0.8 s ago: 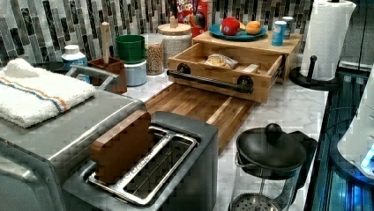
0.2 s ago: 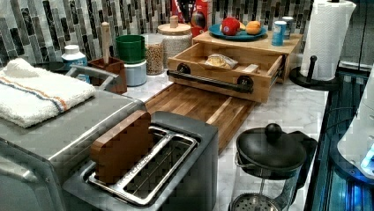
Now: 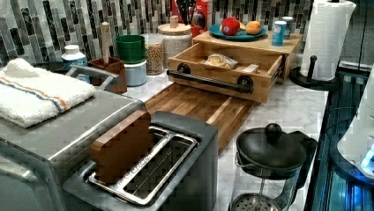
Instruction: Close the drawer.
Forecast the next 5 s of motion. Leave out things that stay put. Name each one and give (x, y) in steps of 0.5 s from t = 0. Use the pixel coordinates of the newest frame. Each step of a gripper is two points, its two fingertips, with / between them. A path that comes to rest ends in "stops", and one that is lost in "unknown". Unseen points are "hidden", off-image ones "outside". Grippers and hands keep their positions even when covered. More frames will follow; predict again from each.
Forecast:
wooden drawer with black handle: (224, 72) (224, 72) (224, 72) (224, 72) (224, 72) (224, 72) (226, 70) (228, 69) (231, 66) (238, 60) (243, 56)
black robot gripper: (185, 24)/(190, 24) (171, 33)/(192, 31) (162, 49)/(190, 45) (178, 79)/(189, 74) (187, 89)/(191, 86) (193, 85)/(196, 83) (199, 85)/(201, 83) (204, 86)/(206, 85) (208, 84)/(210, 82) (216, 73)/(218, 71) (221, 66)/(223, 64)

